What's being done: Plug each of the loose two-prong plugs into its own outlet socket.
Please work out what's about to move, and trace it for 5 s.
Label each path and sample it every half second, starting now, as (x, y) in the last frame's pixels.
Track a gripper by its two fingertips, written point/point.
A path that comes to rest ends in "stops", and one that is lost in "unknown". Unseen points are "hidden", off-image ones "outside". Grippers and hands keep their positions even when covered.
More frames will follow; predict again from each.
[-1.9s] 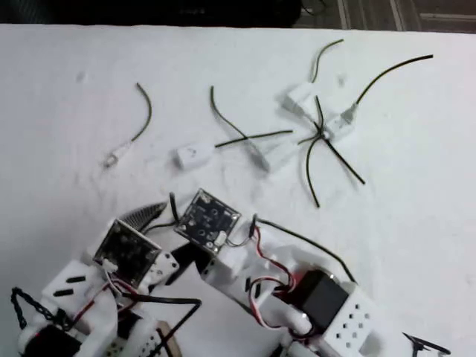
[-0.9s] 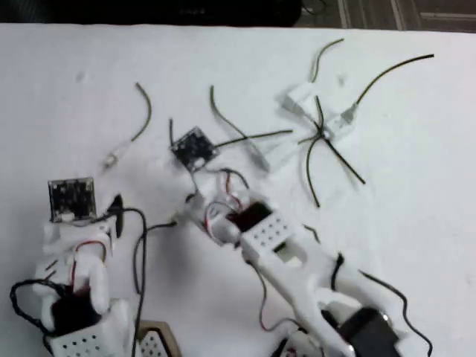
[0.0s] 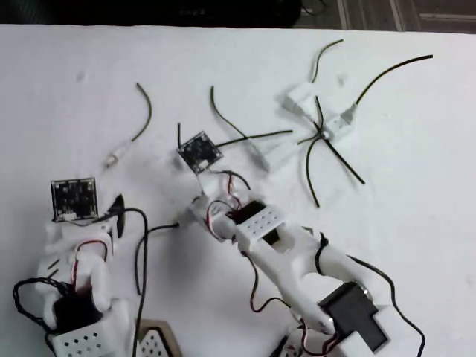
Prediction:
white two-prong plug with bent cord: (188, 220) (188, 220) (188, 220) (188, 220) (188, 220) (225, 194) (306, 150) (300, 154) (295, 158) stops
white outlet socket with long cord: (199, 205) (199, 205) (199, 205) (199, 205) (199, 205) (240, 181) (325, 141) hidden hidden hidden hidden
left gripper: (86, 195)/(121, 194) (87, 196)/(122, 195) (89, 196)/(123, 196) (89, 196)/(123, 196) (89, 196)/(123, 196) (89, 196)/(123, 196) (91, 197)/(125, 198) (99, 194)/(134, 194) (108, 187)/(141, 188) (129, 161)/(153, 179) (169, 145)/(183, 168)
right gripper: (193, 204)/(210, 193) (193, 204)/(210, 193) (193, 205)/(210, 193) (194, 206)/(211, 193) (196, 206)/(212, 193) (237, 181)/(255, 172) (318, 140)/(339, 137) (310, 150)/(331, 147) (303, 158)/(325, 155) stops

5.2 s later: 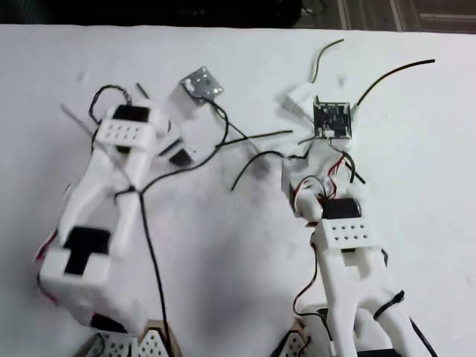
white outlet socket with straight cord: (195, 155) (195, 155) (187, 145) (164, 161) (141, 177) (139, 193) (139, 193) (139, 193) (155, 193) (194, 222) (206, 216)
white two-prong plug with wavy cord: (257, 155) (257, 155) (257, 155) (257, 155) (257, 155) (257, 155) (257, 155) (257, 155) (257, 155) (260, 152) (270, 140)
white outlet socket with bent cord: (280, 155) (280, 155) (280, 155) (280, 155) (280, 155) (280, 155) (280, 155) (280, 155) (280, 155) (283, 152) (292, 140)
left gripper: (183, 140)/(193, 164) (193, 142)/(201, 171) (186, 134)/(193, 158) (163, 151)/(170, 178) (139, 168)/(147, 198) (144, 182)/(155, 210) (130, 183)/(137, 211) (129, 181)/(134, 208) (150, 182)/(151, 208) (188, 211)/(181, 240) (198, 208)/(202, 238)

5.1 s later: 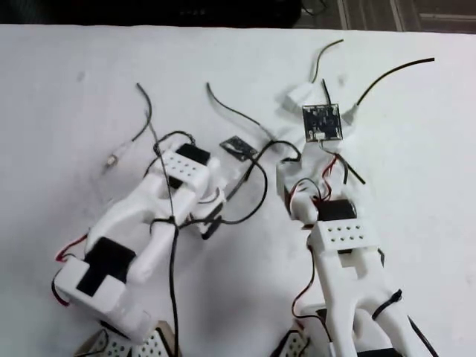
left gripper: (200, 207)/(206, 237) (193, 198)/(202, 226) (179, 169)/(187, 193) (112, 186)/(118, 206) (103, 198)/(112, 208) (97, 200)/(106, 206) stops
right gripper: (297, 163)/(319, 159) (297, 163)/(319, 159) (297, 163)/(319, 159) (221, 157)/(257, 145) (144, 152)/(170, 141) (121, 157)/(144, 147) (120, 158)/(140, 149) (125, 157)/(141, 149) (123, 164)/(137, 155) (118, 172)/(132, 164) (139, 173)/(150, 164)

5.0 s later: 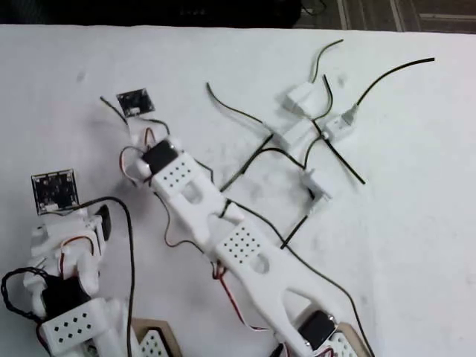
right gripper: (139, 173)/(150, 164) (162, 167)/(176, 159) (179, 169)/(197, 159) (165, 192)/(182, 178) (147, 197)/(160, 184) (150, 194)/(161, 186) (165, 197)/(174, 190) (206, 223)/(214, 216) (253, 255)/(261, 248) (246, 241)/(255, 233) (218, 216)/(226, 208)

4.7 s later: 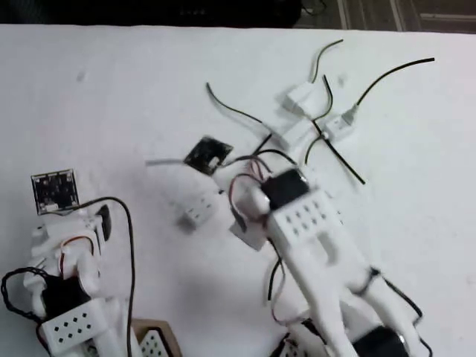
left gripper: (95, 201)/(105, 206) (98, 199)/(112, 204) (122, 190)/(147, 195) (168, 209)/(185, 216) (154, 202)/(177, 208) (122, 191)/(151, 196) (91, 196)/(108, 200) stops
right gripper: (237, 226)/(245, 218) (205, 209)/(214, 201) (184, 227)/(194, 220) (181, 234)/(191, 227) (183, 227)/(194, 220) (185, 216)/(195, 210) (180, 204)/(191, 198) (182, 206)/(193, 200) (184, 208)/(194, 202) stops

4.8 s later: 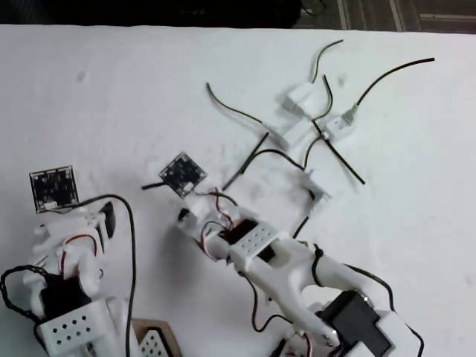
white two-prong plug with wavy cord: (276, 134) (276, 134) (276, 134) (280, 126) (283, 110) stops
white outlet socket with bent cord: (296, 133) (296, 133) (296, 133) (300, 129) (303, 119) stops
left gripper: (94, 198)/(111, 202) (95, 198)/(111, 203) (96, 199)/(112, 203) (96, 199)/(112, 203) (97, 199)/(112, 205) (97, 201)/(112, 206) (101, 210)/(110, 215) (113, 217)/(122, 221) (125, 223)/(134, 228) (134, 229)/(143, 234) (141, 235)/(150, 239)
right gripper: (182, 210)/(193, 203) (184, 210)/(194, 204) (186, 211)/(196, 205) (206, 183)/(216, 176) (237, 121)/(247, 117) (233, 132)/(243, 129) (253, 190)/(260, 187) (258, 209)/(267, 206) (263, 228)/(273, 225) (266, 242)/(277, 238) (269, 252)/(279, 247)

